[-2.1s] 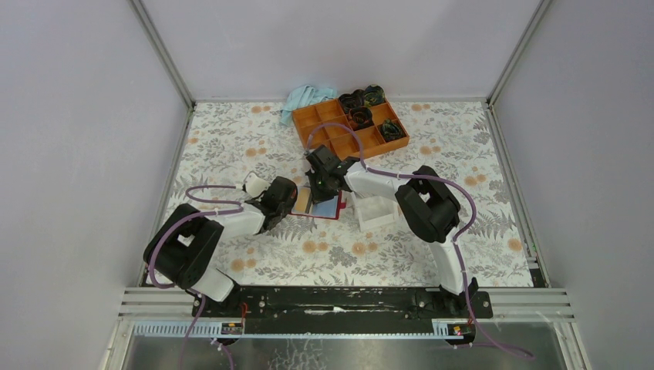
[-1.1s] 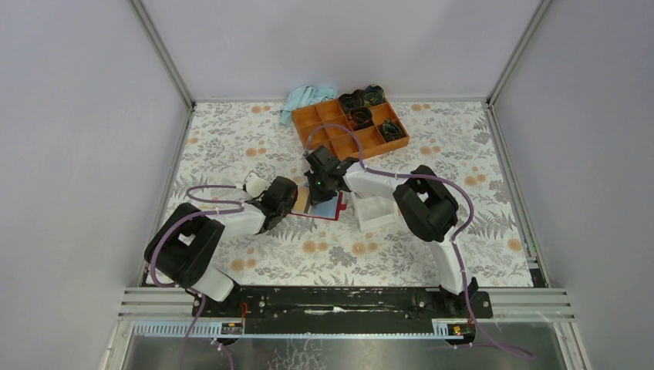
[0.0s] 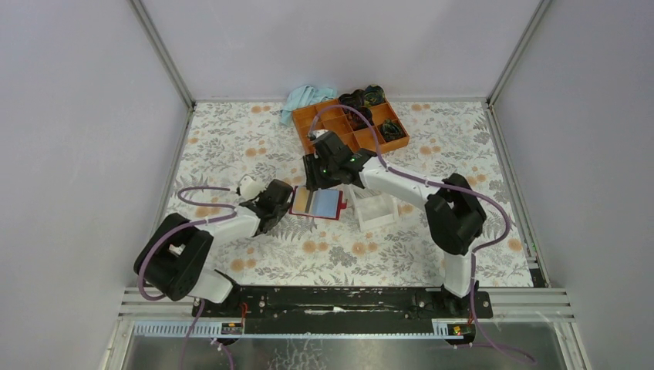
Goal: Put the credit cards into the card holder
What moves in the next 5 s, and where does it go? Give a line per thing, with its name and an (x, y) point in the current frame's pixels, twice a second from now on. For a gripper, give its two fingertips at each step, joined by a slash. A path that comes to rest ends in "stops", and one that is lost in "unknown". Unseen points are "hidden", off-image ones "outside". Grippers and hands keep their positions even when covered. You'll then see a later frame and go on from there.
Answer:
robot's left gripper: (279, 207)/(281, 205) (276, 204)/(278, 202) (284, 203)/(287, 201) (285, 198)/(300, 187) stops
robot's right gripper: (308, 187)/(320, 184) (319, 188)/(332, 184) (325, 195)/(337, 191) (320, 182)/(345, 174) (338, 166)/(365, 161) (359, 175)/(385, 172) (357, 178)/(378, 177) (357, 179)/(370, 179) (361, 178)/(365, 178) (363, 175)/(366, 175) (371, 176)/(372, 176)

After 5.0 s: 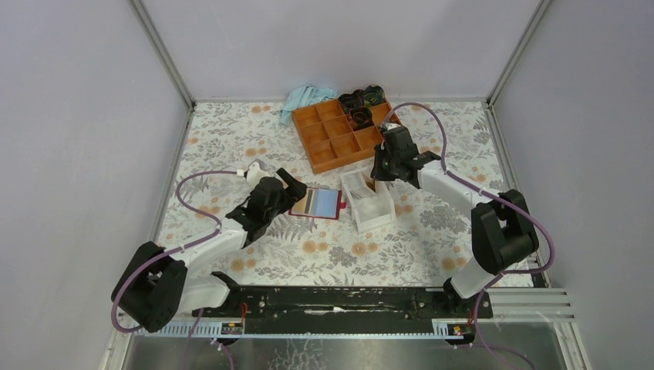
gold credit card with black stripe: (371, 183) (373, 176) (376, 163) (357, 156) (335, 156) (324, 156) (319, 155) (316, 156) (313, 157) (311, 162) (309, 174)
robot's left gripper: (287, 197)/(304, 185) (288, 196)/(305, 184) (294, 188)/(309, 174) (309, 185)/(314, 171) (317, 181)/(315, 167) (324, 171)/(321, 160) (321, 166)/(319, 156) (322, 160)/(321, 157) (318, 159)/(318, 159) (311, 163)/(311, 163) (308, 176)/(308, 176)
robot's right gripper: (372, 175)/(373, 175) (378, 168)/(378, 168) (381, 155)/(381, 155) (361, 152)/(361, 152) (346, 155)/(346, 155) (335, 154)/(335, 154) (332, 155)/(332, 155) (332, 157)/(332, 157) (332, 162)/(334, 161) (343, 169)/(348, 167) (335, 173)/(343, 171)

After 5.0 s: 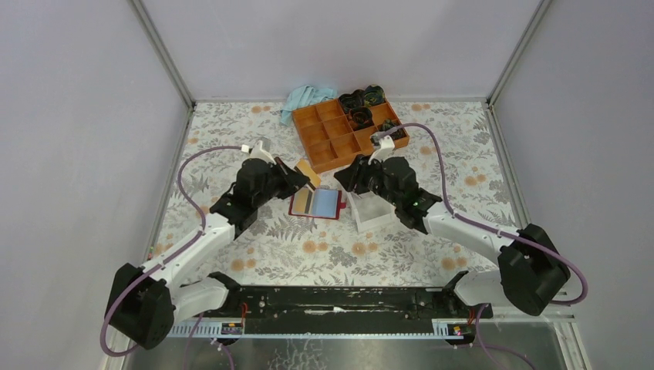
gold credit card with black stripe: (309, 175) (309, 189) (308, 196) (307, 198) (307, 199) (307, 201) (307, 202) stops
white plastic tray: (368, 199) (368, 199) (369, 199) (371, 198) (372, 197) (378, 191) (384, 185) stops
robot's left gripper: (308, 177)/(308, 177) (307, 195)/(307, 195) (307, 197)/(307, 197) (306, 202)/(306, 202) stops
robot's right gripper: (335, 174)/(343, 172) (328, 185)/(336, 183) (329, 200)/(330, 200) (334, 201)/(335, 201) (335, 196)/(335, 196) (348, 193)/(348, 193) (354, 184)/(354, 184) (333, 184)/(334, 184) (330, 201)/(330, 201) stops

